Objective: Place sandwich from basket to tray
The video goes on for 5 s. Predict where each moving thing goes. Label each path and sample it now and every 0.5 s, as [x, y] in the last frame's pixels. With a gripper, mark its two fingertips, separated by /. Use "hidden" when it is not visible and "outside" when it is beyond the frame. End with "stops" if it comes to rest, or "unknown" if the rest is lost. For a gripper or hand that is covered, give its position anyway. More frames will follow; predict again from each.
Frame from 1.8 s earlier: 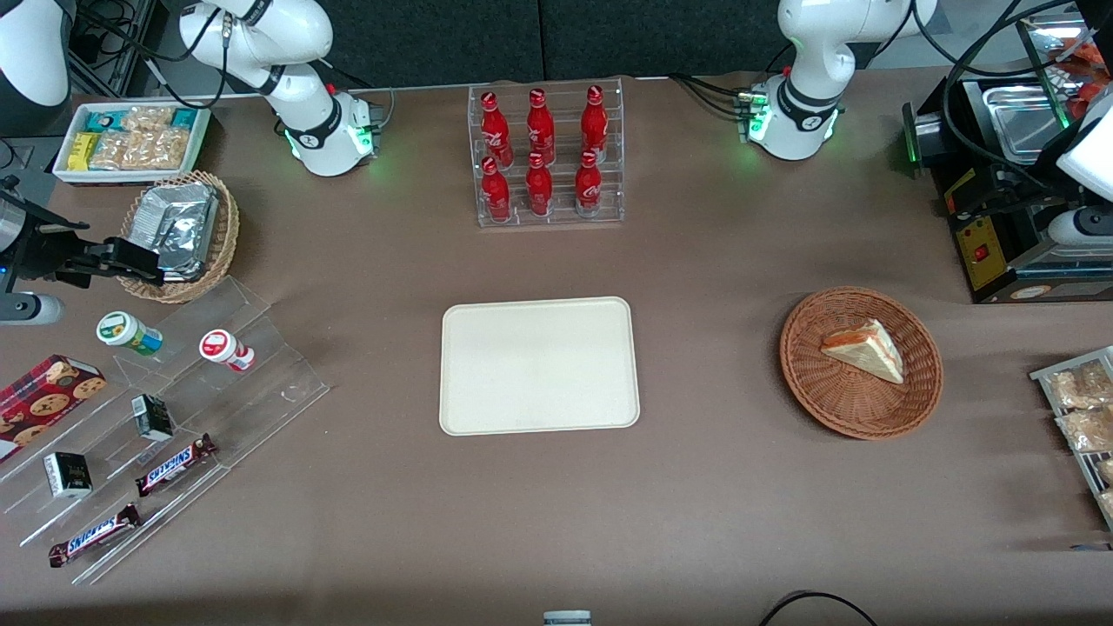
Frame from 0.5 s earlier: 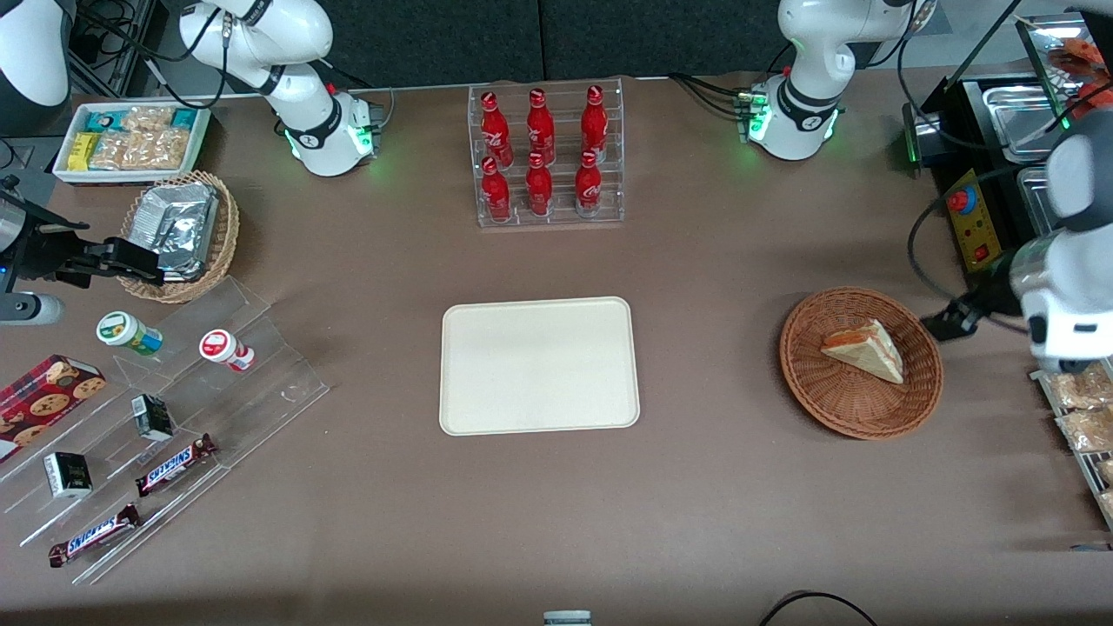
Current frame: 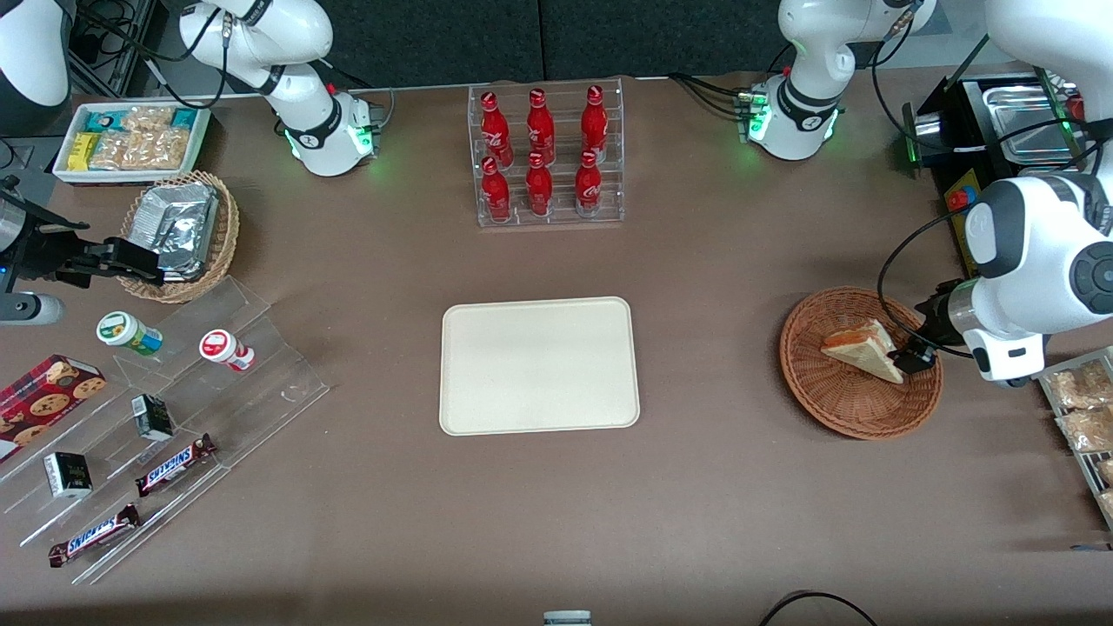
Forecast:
triangular sandwich: [866, 349] [866, 349] [866, 349] [871, 352] [869, 349] [820, 321] [695, 304] [608, 314] [558, 336] [545, 358] [546, 366]
gripper: [894, 356]/[918, 312] [879, 357]/[896, 315] [863, 357]/[879, 317] [863, 360]/[872, 333] [883, 351]/[889, 337] [821, 316]/[829, 308] [689, 276]/[698, 271] [594, 288]/[602, 286] [554, 315]/[562, 315] [541, 340]/[548, 341] [547, 354]/[555, 354]

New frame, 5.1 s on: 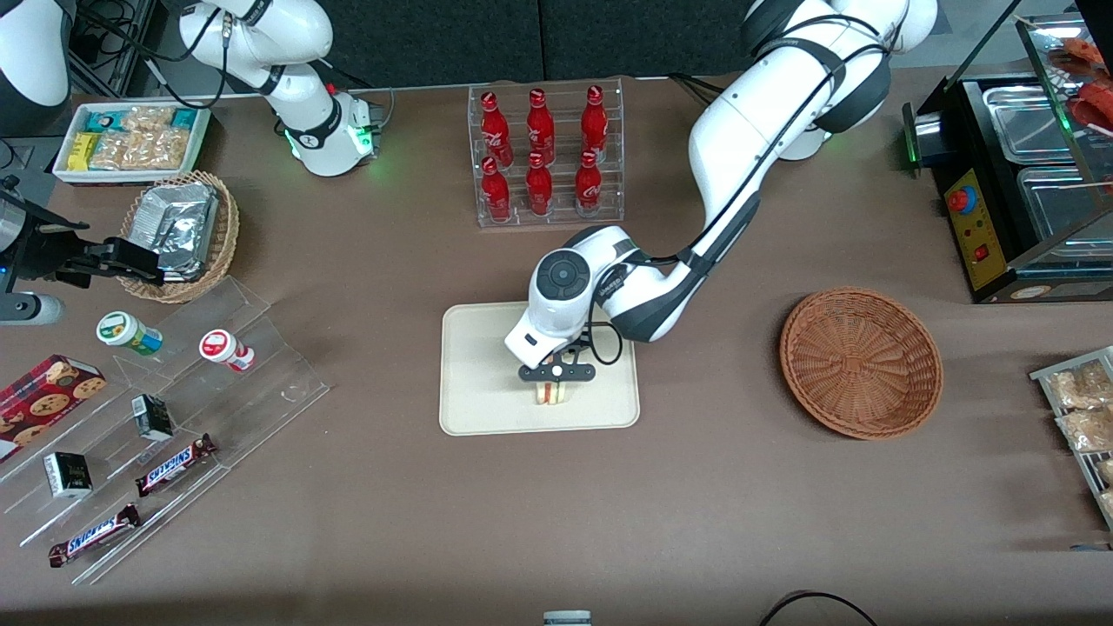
gripper: [546, 355]/[556, 355] [531, 365]/[573, 363] [587, 373]/[639, 365] [714, 349]/[768, 347] [809, 308]/[864, 311] [886, 254]/[949, 253] [922, 234]/[991, 232] [930, 232]/[1002, 229] [930, 232]/[1003, 229] [906, 227]/[980, 227] [919, 228]/[995, 227]

